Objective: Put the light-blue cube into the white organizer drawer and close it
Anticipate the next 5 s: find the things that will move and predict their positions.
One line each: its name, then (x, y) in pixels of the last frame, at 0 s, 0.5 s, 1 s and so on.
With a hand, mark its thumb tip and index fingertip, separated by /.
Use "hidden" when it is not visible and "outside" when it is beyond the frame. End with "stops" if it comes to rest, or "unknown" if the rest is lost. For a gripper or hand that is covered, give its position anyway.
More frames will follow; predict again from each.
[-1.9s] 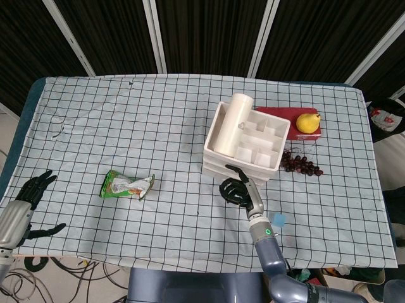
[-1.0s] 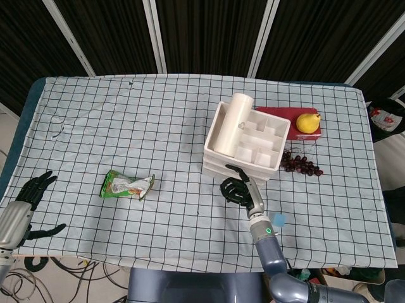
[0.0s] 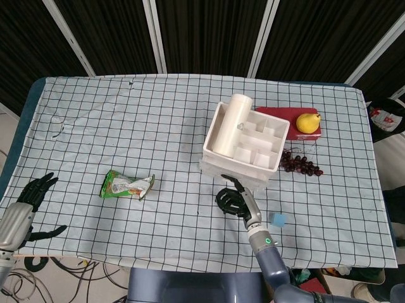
clear plastic drawer: (239, 160) (239, 161) (239, 161) (239, 161) (238, 164) (236, 172) stops
right robot hand: (216, 198)/(221, 175) (219, 215)/(227, 183) (234, 217)/(240, 180) (243, 211)/(248, 179) (250, 208)/(252, 185) (251, 213)/(253, 190) (256, 220)/(265, 183) (278, 223)/(288, 186) (296, 238)/(306, 201) (282, 239)/(287, 210) (277, 233)/(280, 211)

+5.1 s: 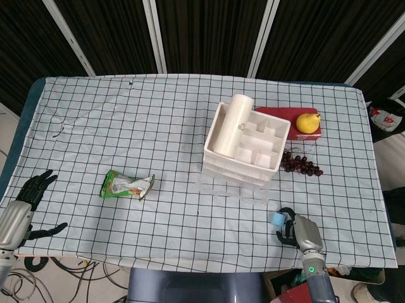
light-blue cube: (278, 220) (277, 222) (278, 223) (291, 214) (265, 198) (245, 184) (238, 184) stops
right robot hand: (277, 232)/(280, 211) (275, 229)/(277, 215) (275, 230)/(277, 217) (289, 222)/(291, 206) (264, 206)/(264, 188) (244, 192)/(244, 175) (246, 194)/(250, 170) (270, 208)/(273, 204) (275, 249)/(278, 246) (227, 243)/(229, 240) (208, 223)/(211, 221)

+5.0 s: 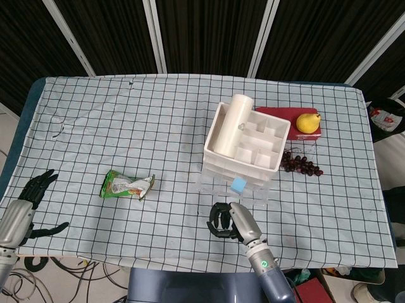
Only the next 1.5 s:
light-blue cube: (239, 185) (240, 176) hidden hidden
clear plastic drawer: (236, 174) (239, 163) (243, 150) (247, 148)
right robot hand: (208, 223)/(211, 221) (209, 197)/(212, 195) (221, 176)/(225, 175) (229, 175)/(232, 174)

